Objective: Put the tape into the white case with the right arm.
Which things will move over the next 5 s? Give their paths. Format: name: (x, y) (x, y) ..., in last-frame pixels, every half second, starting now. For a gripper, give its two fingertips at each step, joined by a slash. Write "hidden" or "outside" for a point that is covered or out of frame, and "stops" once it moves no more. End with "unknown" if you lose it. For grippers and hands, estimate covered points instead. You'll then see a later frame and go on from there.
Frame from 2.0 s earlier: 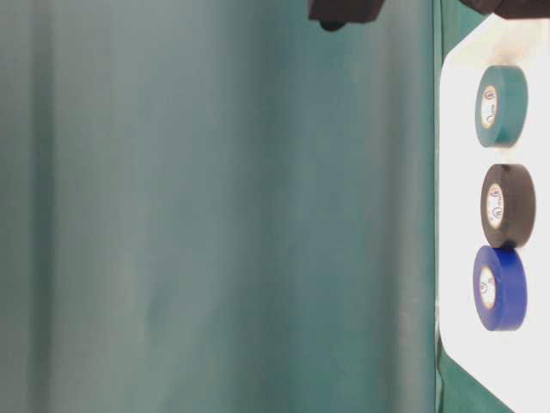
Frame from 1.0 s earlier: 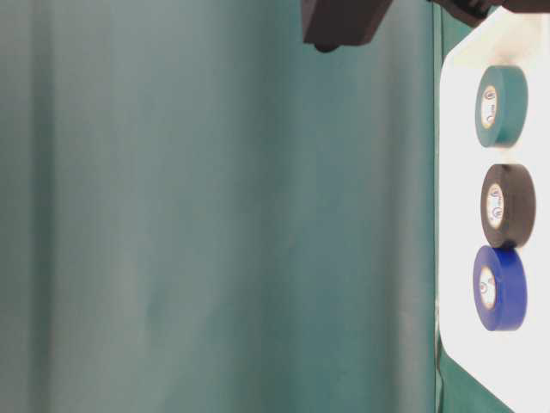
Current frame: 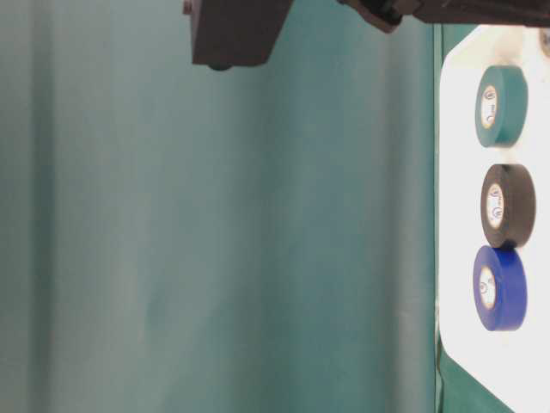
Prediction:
white tape roll: (547, 41) (505, 67) (482, 79) (471, 83) (524, 93) (536, 95) stops
robot's right gripper: outside outside/(539, 34) (495, 72)/(488, 73) (495, 75)/(488, 75) (528, 66)/(475, 73) (531, 51)/(479, 60) outside outside outside outside outside

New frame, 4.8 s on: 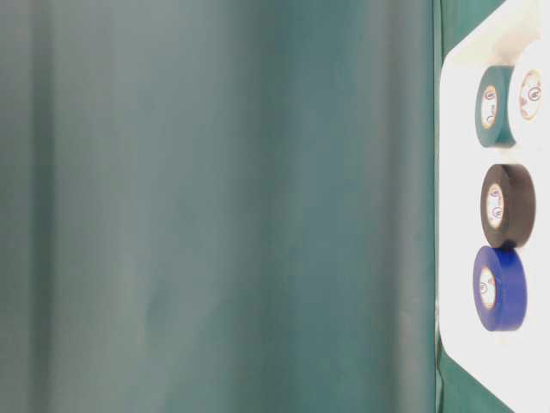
yellow tape roll: hidden hidden hidden hidden hidden hidden hidden (548, 278) (548, 347) (504, 322) (507, 317)
robot's right gripper: outside outside outside outside outside outside outside outside outside (537, 337)/(529, 332) (487, 336)/(481, 332)

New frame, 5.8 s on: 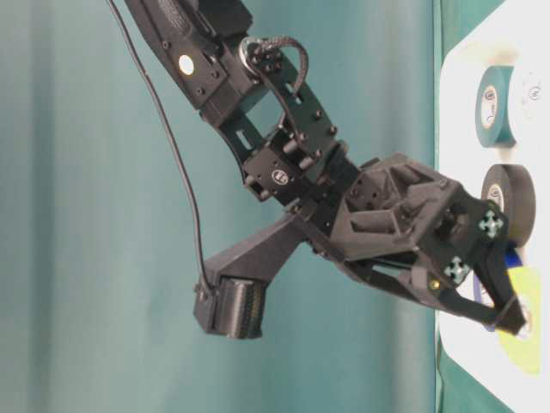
robot's right gripper: (524, 340)/(469, 306) (516, 182)/(464, 174) outside/(483, 7) outside outside outside outside outside outside outside outside

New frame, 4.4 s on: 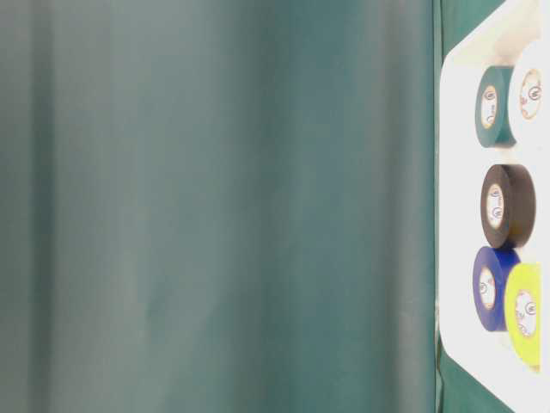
red tape roll: hidden hidden hidden hidden (546, 207) (522, 203) (493, 198) (496, 202) (528, 213) (537, 216) (537, 216)
robot's right gripper: outside outside outside outside outside (498, 204)/(492, 201) (472, 197)/(466, 194) (476, 201)/(471, 198) (497, 205)/(454, 184) (470, 85)/(432, 79) outside

